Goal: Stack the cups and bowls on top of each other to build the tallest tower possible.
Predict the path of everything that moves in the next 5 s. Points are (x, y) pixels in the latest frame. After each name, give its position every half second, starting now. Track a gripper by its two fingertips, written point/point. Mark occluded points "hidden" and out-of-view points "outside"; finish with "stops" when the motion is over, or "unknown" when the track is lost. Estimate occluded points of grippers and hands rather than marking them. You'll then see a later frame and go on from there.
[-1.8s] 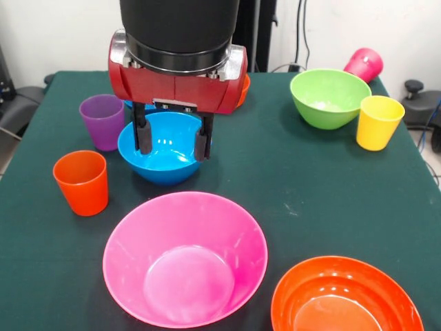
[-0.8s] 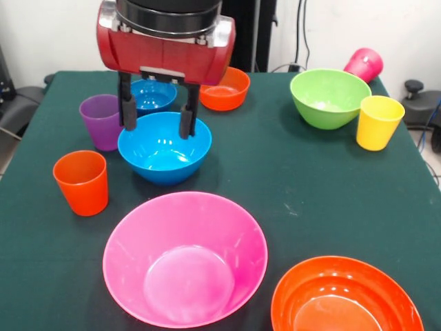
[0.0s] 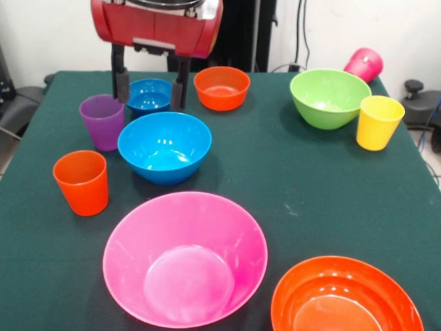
gripper: (173, 112)/(132, 106) (180, 89)/(140, 83) (179, 89)/(138, 82) (172, 98)/(131, 89) (161, 104)/(121, 96) (170, 105)/(132, 97) (186, 113)/(149, 106) (189, 120)/(153, 113) (181, 119)/(145, 111) (187, 117)/(151, 109) (194, 115)/(159, 107)

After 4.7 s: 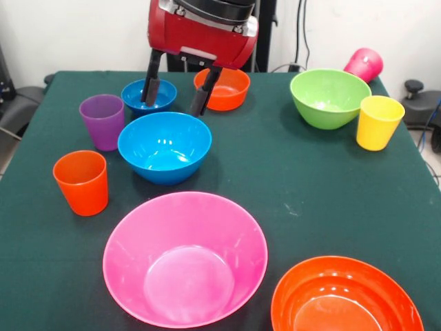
gripper: (193, 116)/(158, 108) (193, 116)/(158, 107) (198, 120)/(164, 113) (201, 121)/(167, 114) (201, 121)/(167, 114) (201, 121)/(167, 114) (201, 121)/(167, 114) (201, 121)/(167, 114) (201, 122)/(168, 115) (202, 124)/(169, 118) (204, 129)/(172, 123)

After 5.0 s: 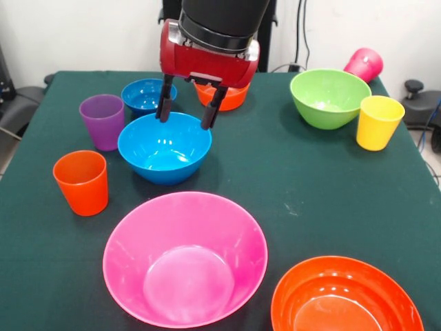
gripper: (204, 129)/(172, 123) (205, 129)/(173, 123) (208, 129)/(175, 123) (211, 129)/(179, 124) (212, 131)/(180, 125) (216, 137)/(185, 133) (225, 145)/(195, 142) (227, 146)/(198, 143) (228, 146)/(198, 143) (232, 143)/(203, 139) (243, 143)/(213, 140)

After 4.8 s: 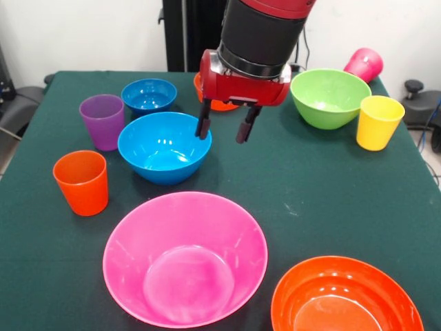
gripper: (239, 143)/(209, 140) (242, 142)/(213, 139) (233, 137)/(204, 133) (227, 133)/(198, 129) (224, 131)/(195, 125) (222, 133)/(193, 127) (221, 133)/(193, 128) (222, 139)/(194, 134) (222, 149)/(196, 145) (222, 155)/(197, 151) (222, 157)/(197, 153)

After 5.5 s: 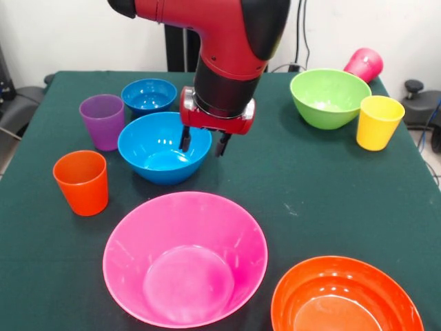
gripper: (216, 157)/(191, 153) (215, 158)/(190, 154) (214, 164)/(188, 160) (213, 171)/(188, 167) (213, 172)/(188, 168) (213, 172)/(188, 168) (213, 172)/(188, 168) (213, 171)/(187, 167) (208, 165)/(182, 160) (206, 159)/(179, 154) (203, 158)/(176, 153)

